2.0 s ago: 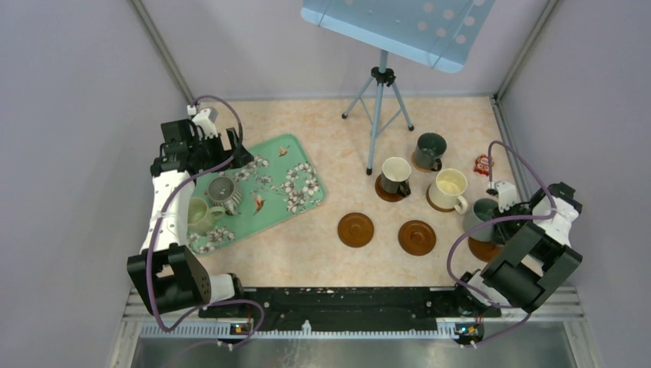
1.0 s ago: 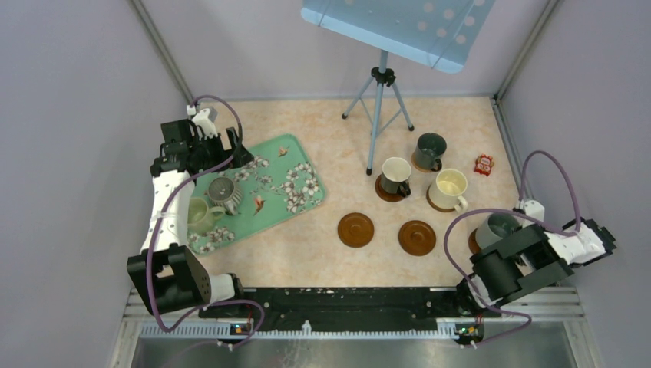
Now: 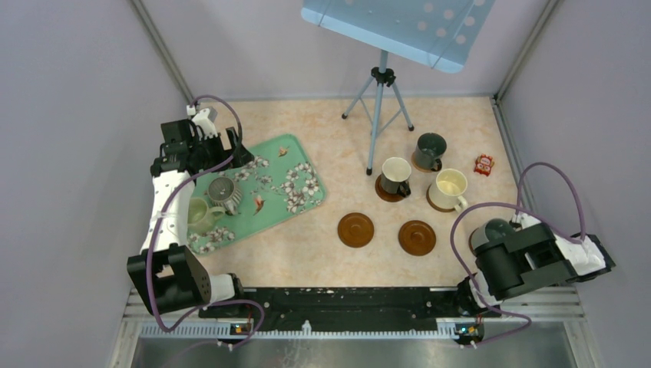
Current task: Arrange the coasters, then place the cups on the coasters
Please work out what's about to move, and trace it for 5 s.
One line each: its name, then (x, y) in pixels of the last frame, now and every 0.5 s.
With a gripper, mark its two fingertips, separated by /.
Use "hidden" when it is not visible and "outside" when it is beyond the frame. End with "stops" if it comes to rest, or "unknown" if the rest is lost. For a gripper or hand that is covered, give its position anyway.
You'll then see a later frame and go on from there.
ribbed grey-and-white mug: (224, 194) (224, 194) (224, 194) (224, 194) (224, 194) (224, 194) (224, 194) (224, 194) (224, 195) (230, 195) (242, 196)
robot's left gripper: (230, 161)/(253, 156) (230, 161)/(253, 156) (230, 161)/(253, 156) (231, 161)/(254, 156) (230, 160)/(253, 156) (230, 160)/(253, 156) (223, 165)/(247, 161) (198, 178)/(223, 170) (200, 186)/(224, 180) (212, 191)/(233, 184) (231, 196)/(248, 186)
robot's right gripper: (501, 261)/(505, 259) (499, 267)/(511, 260) (507, 268)/(517, 263) (504, 271)/(518, 263) (511, 245)/(525, 234) (461, 209)/(472, 197) (372, 199)/(379, 183) (287, 205)/(295, 189) (252, 218)/(262, 204) (266, 224)/(276, 208) (272, 211)/(285, 195)

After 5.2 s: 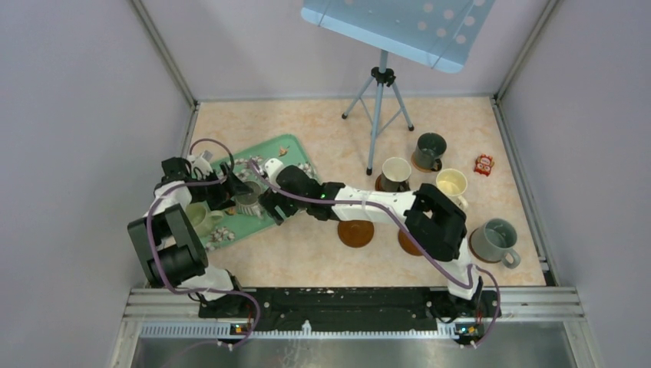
ribbed grey-and-white mug: (248, 197) (249, 198) (251, 198) (256, 198) (274, 195) (318, 187) (385, 205) (416, 213) (415, 225) (416, 229) (418, 232)
robot's left gripper: (236, 202)/(252, 189) (230, 196)/(248, 184) (227, 196)/(244, 184) (227, 196)/(243, 183) (226, 194)/(242, 182) (219, 184)/(237, 174) (218, 183)/(236, 172) (217, 181)/(235, 171) stops
robot's right gripper: (268, 214)/(285, 196) (258, 218)/(274, 201) (266, 211)/(273, 204) (265, 208)/(268, 205) (285, 209)/(287, 206) (332, 200)/(334, 197) (402, 223)/(405, 220) (435, 225)/(437, 222) (433, 235)/(435, 231) (435, 239)/(436, 236) (437, 245)/(442, 231)

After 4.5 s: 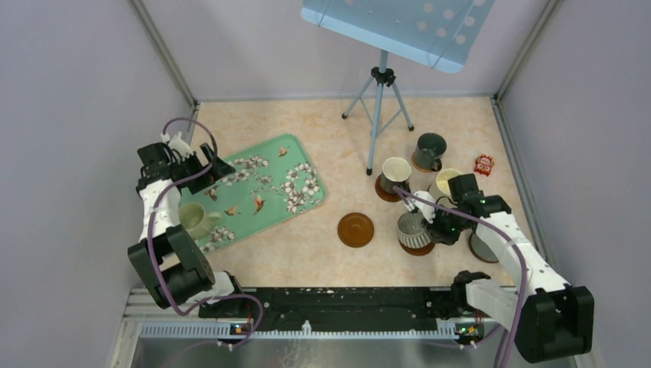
robot's left gripper: (215, 180)/(234, 169) (214, 179)/(233, 168) (214, 178)/(232, 167) (214, 178)/(233, 167) (194, 184)/(220, 181) (168, 209)/(197, 206) (172, 211)/(201, 210) (173, 206)/(201, 204) (178, 214)/(205, 213) (181, 213)/(208, 211) (165, 209)/(192, 208)
robot's right gripper: (435, 239)/(436, 236) (437, 245)/(442, 232) (441, 252)/(443, 243) (442, 254)/(445, 241) (424, 219)/(431, 201) (405, 214)/(411, 196) stops

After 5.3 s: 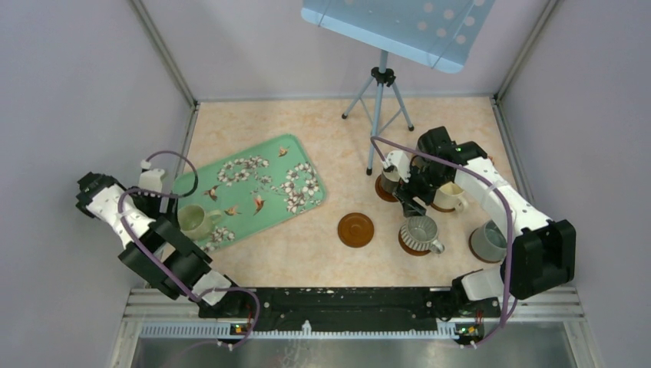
light green mug: (195, 222) (197, 222) (201, 218) (217, 206) (239, 198) (245, 198) (245, 199) (243, 202) (256, 202) (288, 186) (329, 194)
robot's left gripper: (153, 225)/(179, 229) (168, 231)/(187, 241) (185, 220)/(198, 234) (207, 205)/(216, 222) (231, 196)/(239, 213) (220, 185)/(234, 201) (201, 177)/(220, 183) (193, 175)/(214, 176) (193, 173)/(214, 174) stops
robot's right gripper: (405, 215)/(411, 198) (405, 216)/(410, 199) (404, 216)/(409, 200) (396, 211)/(402, 196) (355, 199)/(361, 184) (303, 202)/(309, 187) (267, 208)/(271, 191) (262, 211)/(264, 202) (265, 206)/(265, 204) (302, 194)/(303, 192) (350, 207)/(352, 205)

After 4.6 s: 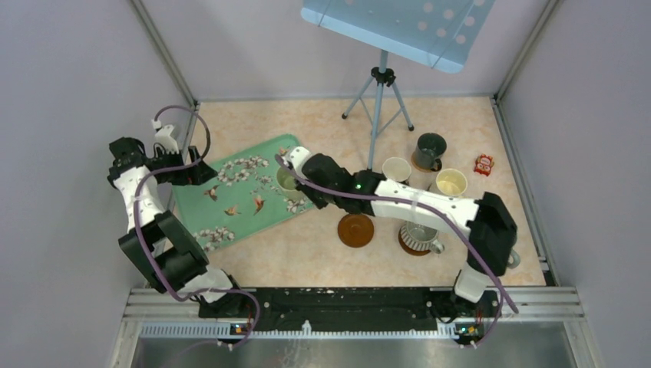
light green mug: (293, 182) (335, 196) (358, 214) (359, 218) (357, 221) stops
robot's left gripper: (196, 172)/(216, 172) (192, 169)/(215, 171) (195, 177)/(218, 177) (194, 177)/(218, 178) (194, 177)/(218, 178) (194, 176)/(218, 177) (195, 176)/(218, 177) (196, 176)/(220, 177) (226, 179)/(247, 187) (265, 217)/(277, 234) (270, 222)/(272, 226)
robot's right gripper: (309, 193)/(311, 191) (355, 209)/(357, 208) (373, 228)/(375, 226) (370, 231)/(372, 230) (371, 236)/(373, 235) (363, 237)/(370, 232) (360, 242)/(370, 235) (358, 241)/(379, 224) (364, 213)/(380, 196) (372, 214)/(386, 200) (373, 214)/(387, 200)

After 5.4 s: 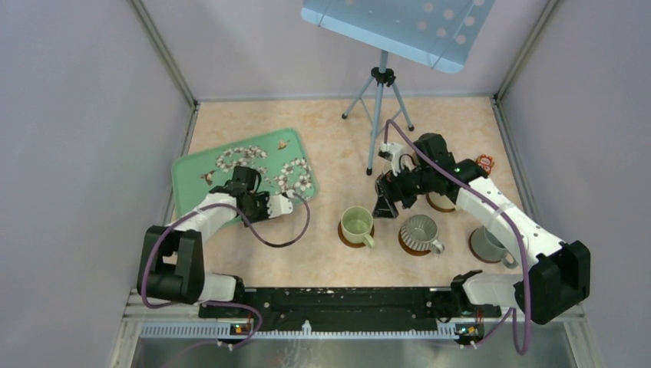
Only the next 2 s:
green floral tray: (244, 180) (245, 171) (251, 164) stops
robot's left gripper: (260, 218)/(260, 218) (250, 211)/(250, 211) (252, 201)/(252, 206) (249, 175)/(256, 201) (228, 158)/(251, 170)
robot's right gripper: (374, 214)/(388, 200) (374, 213)/(388, 199) (374, 214)/(388, 200) (382, 207)/(397, 191) (436, 182)/(459, 171)

